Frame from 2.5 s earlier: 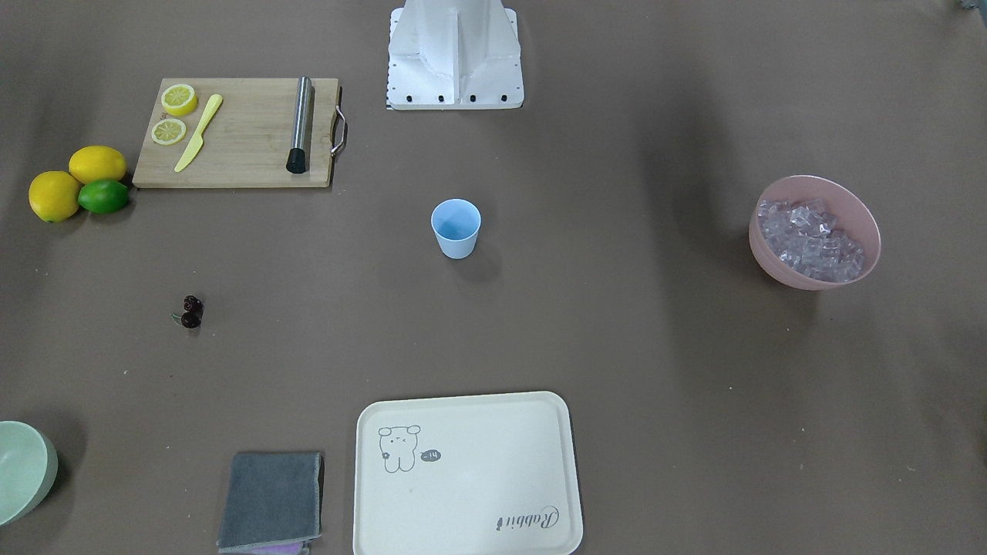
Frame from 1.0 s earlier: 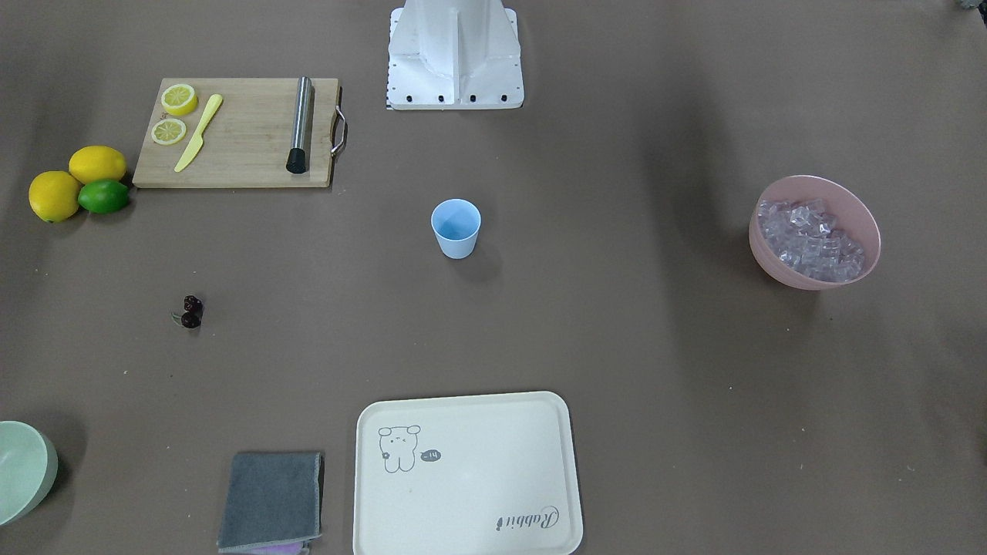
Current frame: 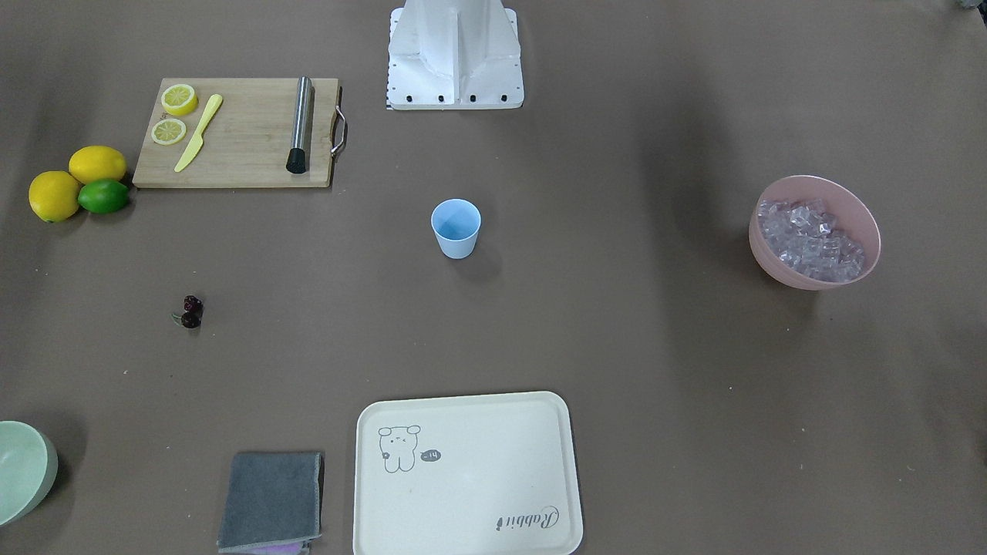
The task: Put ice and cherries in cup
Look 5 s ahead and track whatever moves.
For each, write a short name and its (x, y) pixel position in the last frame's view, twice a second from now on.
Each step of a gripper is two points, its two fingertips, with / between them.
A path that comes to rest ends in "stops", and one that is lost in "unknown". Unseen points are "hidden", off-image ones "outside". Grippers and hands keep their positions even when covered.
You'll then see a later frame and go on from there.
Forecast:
robot's left gripper: outside outside outside outside outside/(952, 165) (902, 223)/(843, 196) (849, 254)/(796, 227) (831, 272)/(781, 247) (824, 274)/(775, 249) stops

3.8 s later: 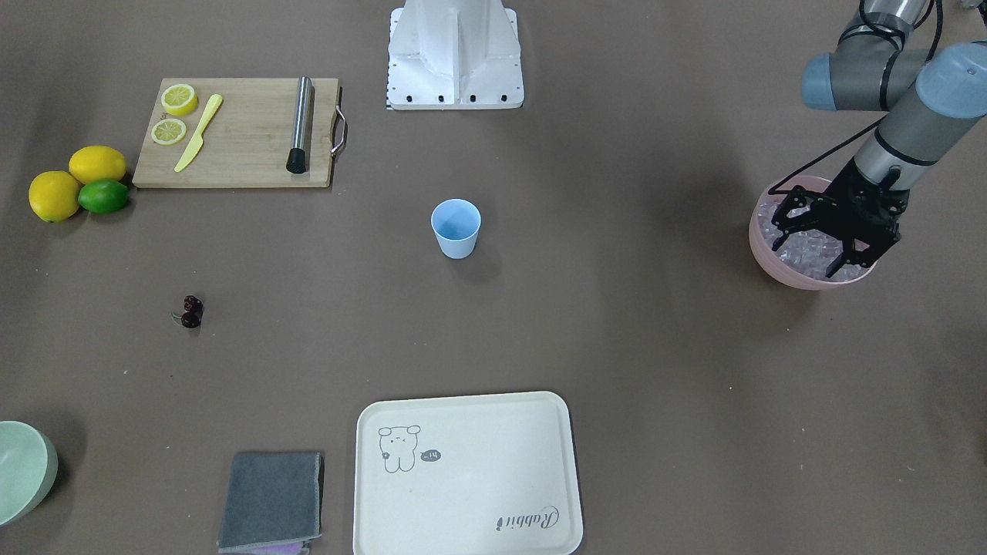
robot's left gripper: (824, 274)/(775, 249) (824, 272)/(777, 248) (818, 273)/(772, 248) (818, 272)/(773, 248) (818, 271)/(774, 248) (810, 270)/(768, 247) (798, 265)/(774, 251) (791, 252)/(790, 252) (802, 252)/(783, 241) (812, 260)/(767, 234) (805, 264)/(767, 243)

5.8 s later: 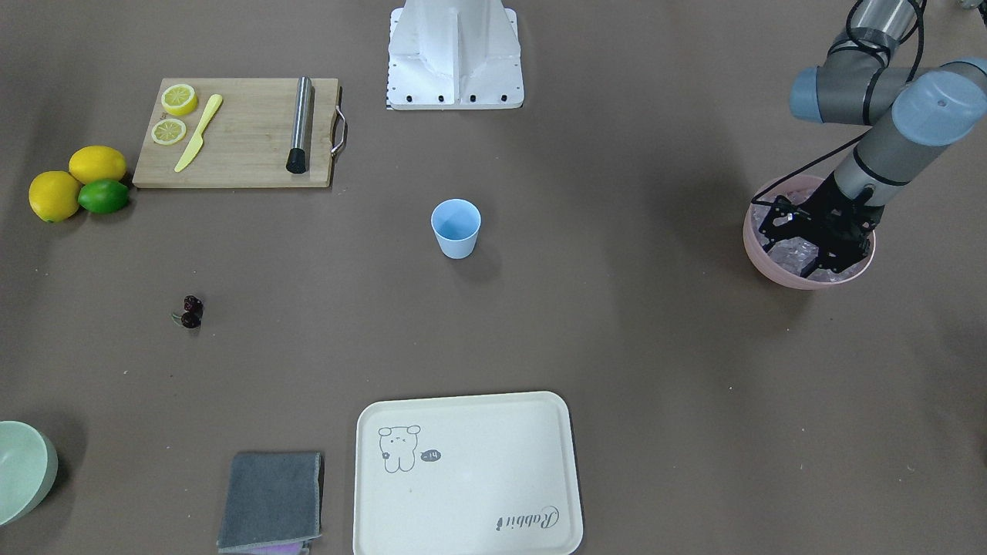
clear ice cube: (793, 256) (793, 260) (795, 262) (808, 247) (794, 234) (636, 229) (477, 195) (466, 200) (459, 206) (458, 217) (457, 229)
robot's left gripper: (798, 277)/(763, 257) (791, 275)/(773, 265) (801, 273)/(785, 264) (829, 243)/(812, 234) (771, 248)/(753, 237) (595, 228)/(578, 217) (483, 200)/(467, 190) (467, 206)/(452, 197) (474, 214)/(452, 201) (507, 219)/(458, 193) (629, 203)/(571, 186)

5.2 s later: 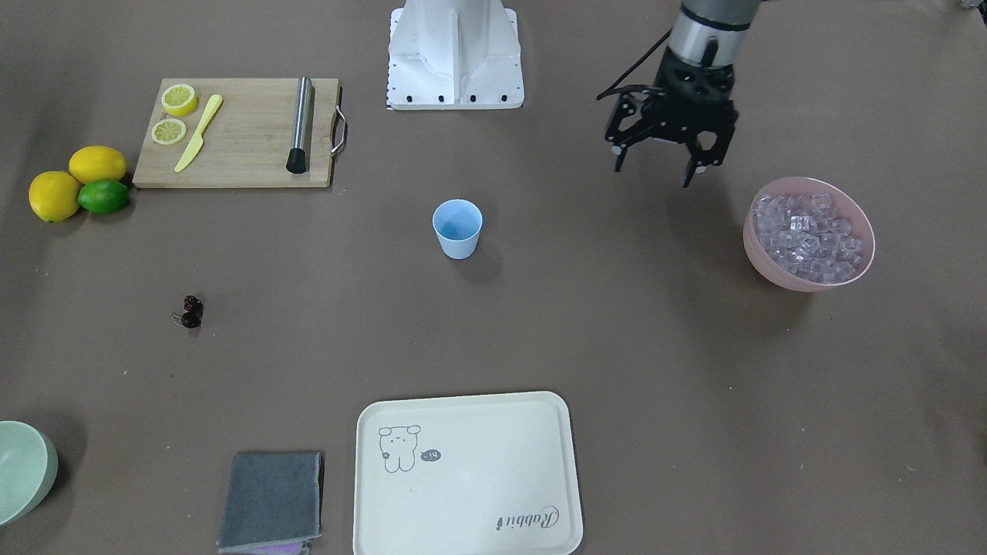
robot's left gripper: (686, 181)/(625, 166) (782, 164)/(722, 153) (851, 195)/(793, 183) (865, 209)/(809, 200) (853, 219)/(807, 211) (835, 224)/(793, 215) (825, 229)/(785, 220) (823, 232)/(786, 223) (824, 232)/(788, 223) (818, 231)/(791, 225) (803, 227)/(803, 227)

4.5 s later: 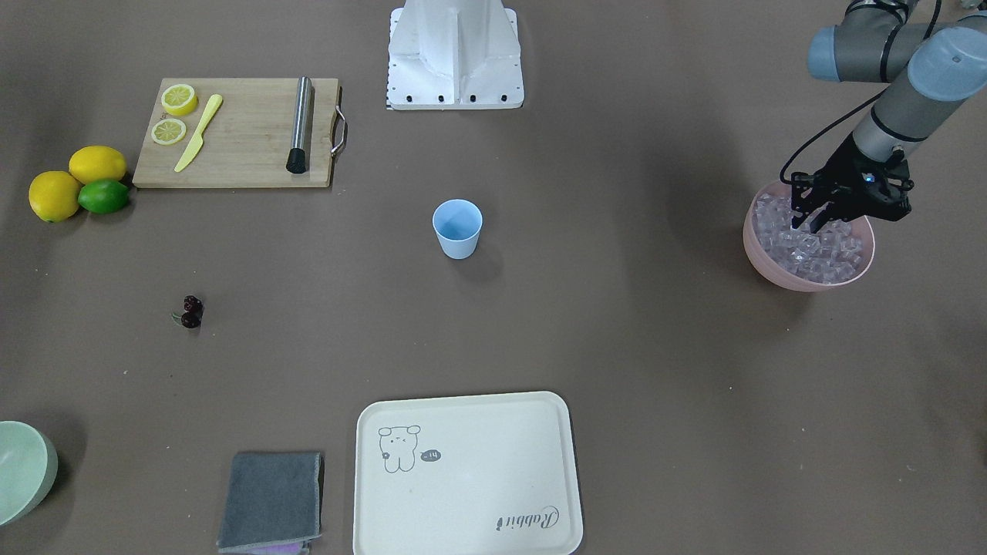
clear ice cube: (804, 225) (804, 225) (804, 225) (804, 225) (804, 225) (804, 224) (805, 224) (813, 226) (780, 224) (654, 210) (528, 196)
robot's left gripper: (817, 231)/(792, 225) (803, 227)/(802, 227) (809, 226)/(796, 223) (824, 230)/(791, 222) (824, 230)/(792, 223) (816, 230)/(796, 225) (812, 228)/(798, 225) (818, 226)/(805, 222) (810, 240)/(795, 235) (672, 232)/(657, 225) (515, 202)/(501, 196)

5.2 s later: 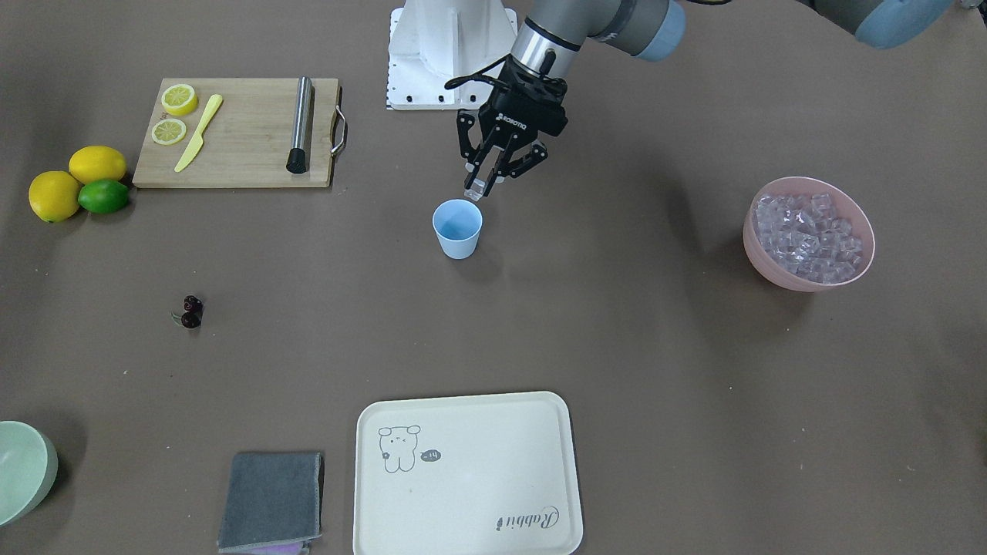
clear ice cube: (475, 190) (470, 205) (465, 220) (461, 231) stops
robot's left gripper: (484, 193)/(471, 187) (471, 195)/(458, 190) (470, 206)/(457, 201) (477, 214)/(442, 202) (525, 218)/(469, 203) (681, 204)/(618, 192) (811, 181)/(750, 174) (844, 200)/(788, 192) (841, 233)/(786, 225) (835, 250)/(780, 242) (834, 252)/(780, 244)

